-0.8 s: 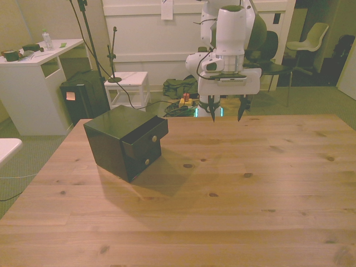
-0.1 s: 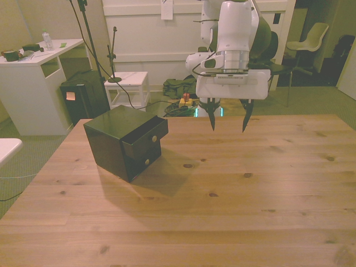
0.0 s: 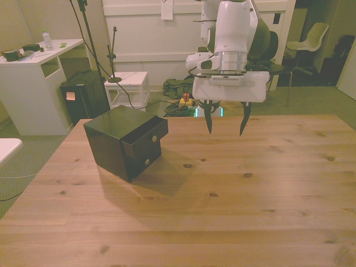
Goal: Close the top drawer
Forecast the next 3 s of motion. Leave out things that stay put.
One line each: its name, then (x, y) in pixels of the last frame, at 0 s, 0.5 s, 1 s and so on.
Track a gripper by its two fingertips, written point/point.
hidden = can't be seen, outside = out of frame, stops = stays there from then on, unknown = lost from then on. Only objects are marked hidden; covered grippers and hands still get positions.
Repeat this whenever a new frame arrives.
black drawer with brass knob: (135, 133) (135, 133) (135, 133) (135, 133) (132, 132) (129, 131) (126, 130)
robot gripper: (210, 133)/(240, 136) (179, 136)/(207, 141) (171, 134)/(194, 140) (164, 133)/(181, 139) (157, 132)/(168, 137) (149, 132)/(156, 134) (144, 131)/(146, 132)

